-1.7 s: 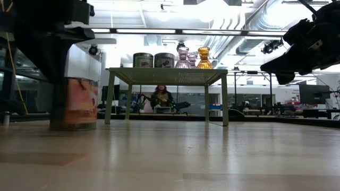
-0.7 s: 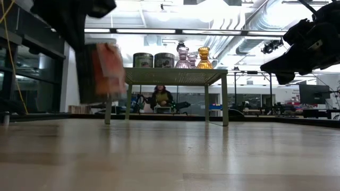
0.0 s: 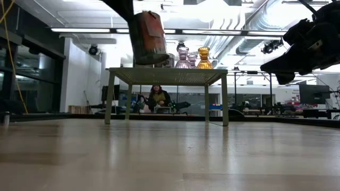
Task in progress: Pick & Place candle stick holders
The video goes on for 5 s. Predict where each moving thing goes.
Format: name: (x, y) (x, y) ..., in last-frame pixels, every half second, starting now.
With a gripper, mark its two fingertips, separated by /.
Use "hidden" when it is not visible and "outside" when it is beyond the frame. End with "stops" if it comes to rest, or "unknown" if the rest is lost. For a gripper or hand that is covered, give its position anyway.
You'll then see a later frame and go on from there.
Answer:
dark candle jar with orange tag: (149, 38) (150, 41) (151, 47) (151, 51) (152, 51) (151, 53) stops
robot's left gripper: (132, 22)/(132, 22) (138, 22)/(138, 22) (134, 35)/(134, 35) (138, 49)/(138, 49) (140, 42)/(140, 42) stops

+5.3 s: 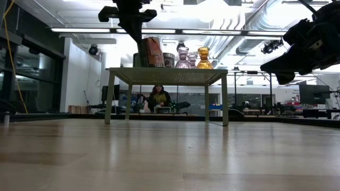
robot's left gripper: (140, 43)/(140, 43) (142, 42)/(140, 43) (143, 43)/(141, 43) (155, 34)/(154, 35) (160, 40)/(160, 40) (167, 28)/(167, 28) (146, 17)/(146, 17) (107, 13)/(107, 13) (78, 21)/(78, 21) (77, 17)/(77, 17) (75, 24)/(75, 24)

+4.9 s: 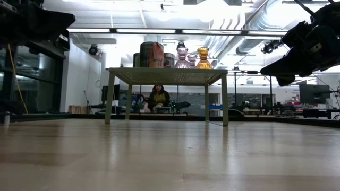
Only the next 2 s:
robot's left gripper: (74, 22)/(74, 22) (82, 43)/(82, 43) (78, 41)/(78, 41) stops

